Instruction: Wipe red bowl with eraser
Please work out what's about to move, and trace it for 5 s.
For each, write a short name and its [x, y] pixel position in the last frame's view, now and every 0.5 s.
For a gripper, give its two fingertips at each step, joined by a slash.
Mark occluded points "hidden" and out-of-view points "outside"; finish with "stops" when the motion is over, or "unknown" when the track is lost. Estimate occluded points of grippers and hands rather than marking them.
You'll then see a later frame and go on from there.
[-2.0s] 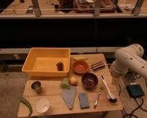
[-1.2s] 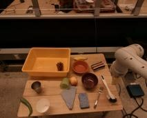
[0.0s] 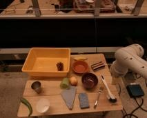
robot's right gripper: [113, 84]/[110, 70] [113, 84]/[110, 70] [113, 84]/[110, 70] [110, 80]/[107, 67] [103, 70]/[101, 58] [101, 65]/[99, 54] [102, 65]/[100, 54] [104, 66]/[102, 55] [102, 67]/[99, 57] [102, 69]/[98, 59] [102, 71]/[98, 61]

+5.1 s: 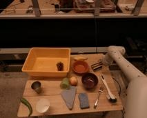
black and white striped eraser: [98, 66] [98, 66] [98, 66] [99, 64] [96, 62] [91, 63] [88, 65] [87, 66] [87, 64] [85, 62] [81, 63]
robot's right gripper: [102, 71]/[98, 61] [101, 70]/[97, 61] [99, 68]/[98, 65] [100, 65]/[99, 62] [96, 61]/[95, 58] [91, 62]/[90, 59] [87, 65]/[86, 62] [87, 66]/[86, 63] [87, 63]/[86, 60] [85, 61]/[84, 59] [81, 62]/[80, 59]

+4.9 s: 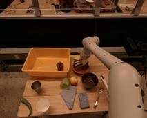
black and white striped eraser: [81, 63] [80, 64] [79, 68] [85, 67] [86, 64] [81, 63] [79, 64] [82, 65] [87, 65] [84, 63] [80, 62]
robot's right gripper: [82, 62]/[80, 59] [80, 63]/[79, 61] [80, 67]/[79, 64] [86, 65]/[85, 63] [87, 62]/[86, 60] [81, 61]/[80, 59] [78, 63]/[77, 61] [82, 65]/[81, 62] [87, 64]/[86, 61] [85, 61]/[84, 58] [81, 61]/[79, 58]

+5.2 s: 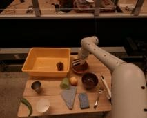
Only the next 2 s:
black and white striped eraser: [79, 62] [78, 66] [83, 68] [86, 64] [83, 62]
robot's right gripper: [79, 61]/[78, 58] [79, 65]/[78, 62] [83, 66]/[82, 64] [87, 63]/[86, 60] [84, 60]/[83, 58]

